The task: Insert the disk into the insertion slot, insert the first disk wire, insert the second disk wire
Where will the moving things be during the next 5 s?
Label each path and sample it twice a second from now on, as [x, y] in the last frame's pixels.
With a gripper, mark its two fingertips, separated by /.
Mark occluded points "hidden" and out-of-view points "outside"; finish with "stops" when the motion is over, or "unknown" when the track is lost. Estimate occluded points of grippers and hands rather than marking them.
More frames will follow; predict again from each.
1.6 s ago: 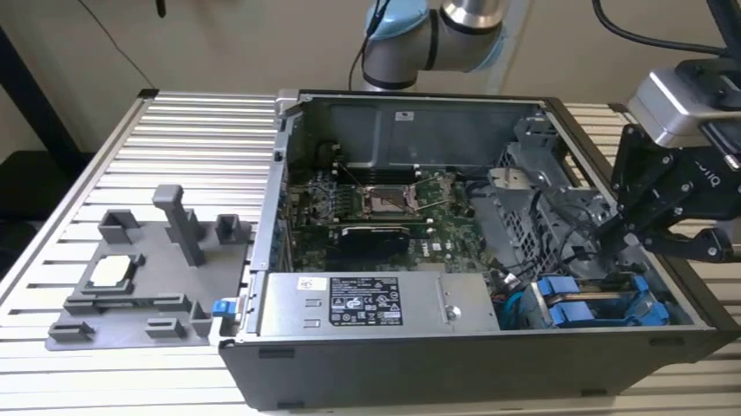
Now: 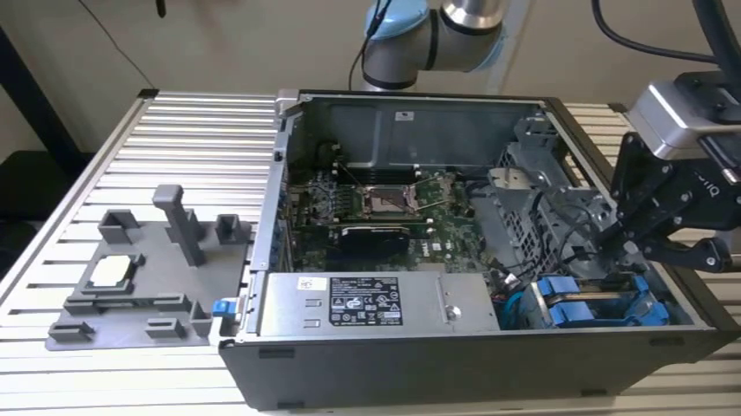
gripper: [603, 248]/[606, 254] [603, 249]/[606, 255] [604, 251]/[607, 257] [604, 253]/[607, 259] [603, 256]/[606, 262] [601, 259]/[604, 265] [599, 262]/[602, 268] [598, 264]/[600, 270] [597, 267]/[600, 272] stops

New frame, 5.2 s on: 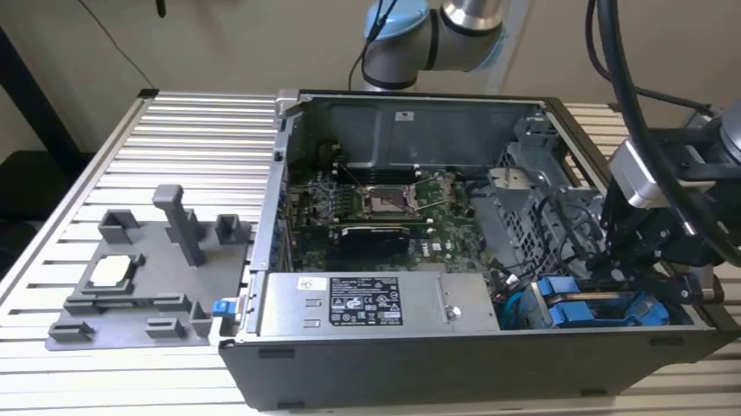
black disk wire: [564, 233] [564, 234] [565, 234] [565, 235] [565, 235] [565, 235] [565, 234] [565, 232] [566, 229] [569, 225] [573, 221]
gripper: [594, 271]/[597, 277] [594, 272]/[596, 278] [593, 272]/[596, 278] [593, 273]/[595, 279] [592, 274]/[594, 280] [592, 275]/[594, 281] [591, 270]/[597, 283] [594, 266]/[599, 279] [598, 260]/[604, 273] [605, 252]/[611, 265] [615, 249]/[617, 252]

